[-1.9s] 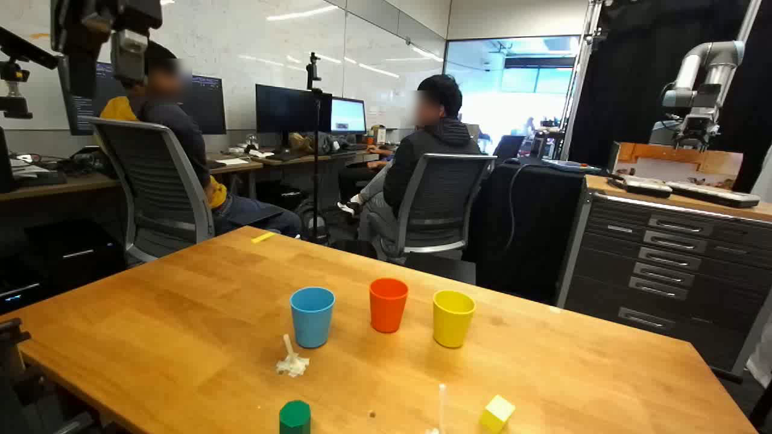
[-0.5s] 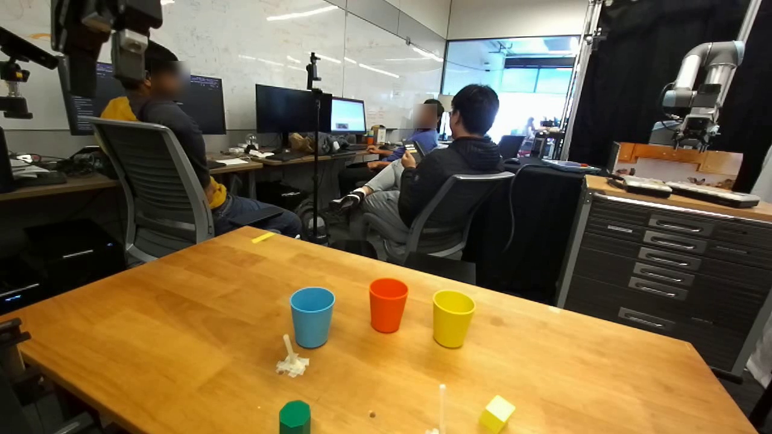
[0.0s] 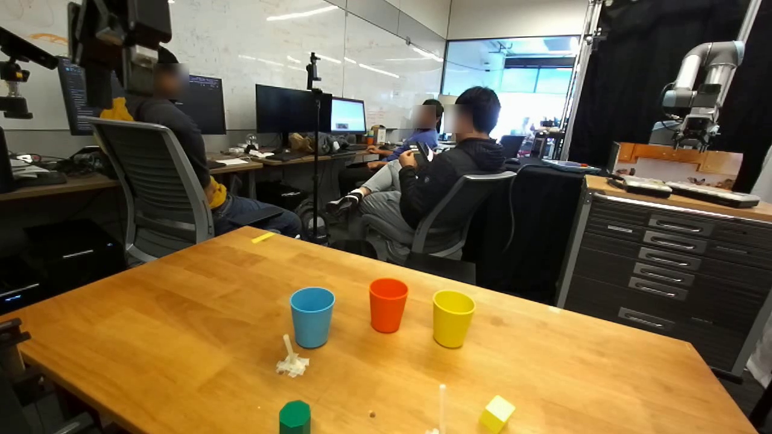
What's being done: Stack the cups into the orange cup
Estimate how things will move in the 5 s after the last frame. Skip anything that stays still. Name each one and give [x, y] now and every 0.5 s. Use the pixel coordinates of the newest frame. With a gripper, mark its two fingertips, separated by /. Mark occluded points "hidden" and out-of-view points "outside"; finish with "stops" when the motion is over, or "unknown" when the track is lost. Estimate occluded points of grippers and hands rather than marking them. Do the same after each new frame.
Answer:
gripper: [144, 93]/[104, 106] [220, 97]/[192, 107] [291, 124]/[262, 126] [347, 160]/[315, 154] [361, 230]/[331, 215] [346, 273]/[319, 253] [342, 289]/[315, 269] [338, 312]/[312, 291] [332, 319]/[305, 300] [332, 326]/[307, 309] [328, 331]/[319, 325]

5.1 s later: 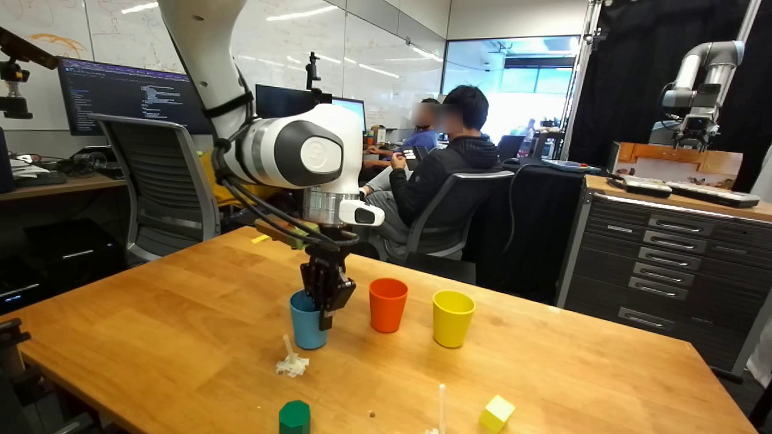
blue cup: [310, 318] [315, 312] [329, 298] [355, 255] [373, 226] [389, 210] [397, 213] [392, 230] [386, 243] [390, 254] [393, 263]
gripper: [327, 329]/[320, 325] [327, 314]/[326, 313] [339, 305]/[338, 303] [368, 264]/[367, 263] [385, 235]/[384, 233] [400, 219]/[398, 217] [408, 219]/[407, 218] [404, 240]/[403, 239] [393, 254]/[392, 252] [399, 262]/[398, 261] [402, 273]/[401, 272]

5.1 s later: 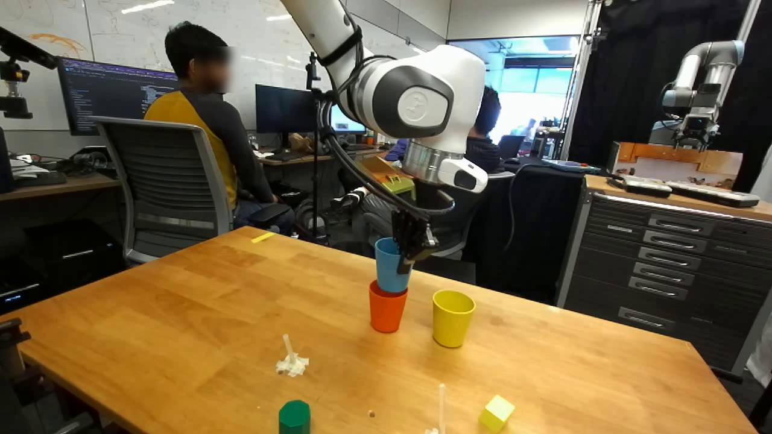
blue cup: [393, 264] [392, 273] [389, 288] [388, 294] stops
gripper: [403, 274]/[402, 272] [403, 282]/[402, 280] [397, 293]/[395, 291] [401, 298]/[391, 286] [419, 286]/[398, 263] [461, 279]/[436, 250] [478, 299]/[454, 264] [476, 301]/[455, 267] [474, 312]/[455, 278] [472, 327]/[453, 294] [470, 329]/[451, 298]

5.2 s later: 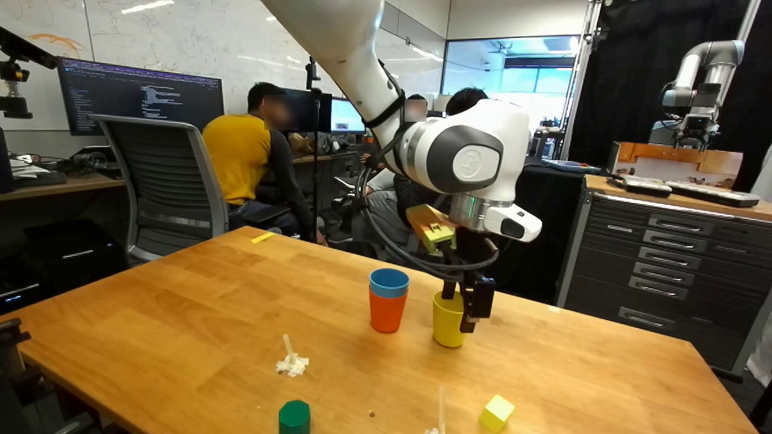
yellow cup: [452, 318] [451, 318] [447, 317] [447, 314] [454, 292] [448, 252] [429, 240] [407, 235] [389, 230] [395, 231] [391, 249]
gripper: [467, 332]/[448, 301] [460, 337]/[444, 311] [455, 330]/[450, 321] [455, 319]/[454, 317] [461, 300]/[460, 298] [461, 256]/[460, 254] [422, 227]/[420, 226] [396, 232]/[395, 230] [401, 233]/[399, 232] [406, 233]/[405, 232] [402, 253]/[400, 251]

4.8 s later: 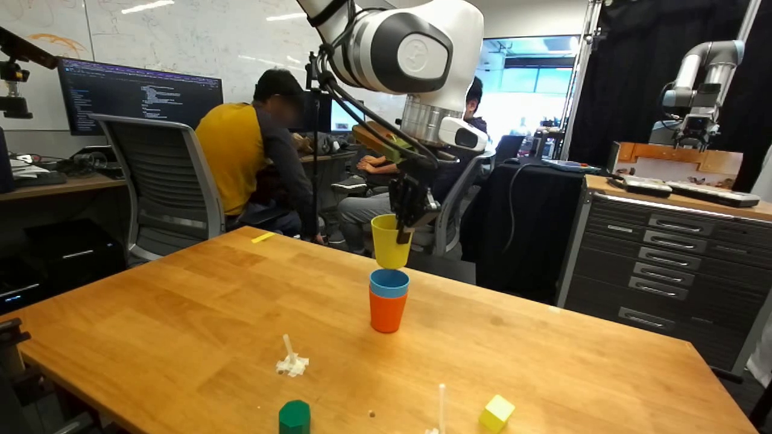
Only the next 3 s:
yellow cup: [392, 240] [390, 262] [388, 281] stops
gripper: [403, 244]/[401, 243] [401, 266]/[399, 265] [399, 286]/[398, 284] [409, 293]/[396, 279] [426, 271]/[398, 247] [411, 250]/[369, 234] [376, 279]/[325, 267]

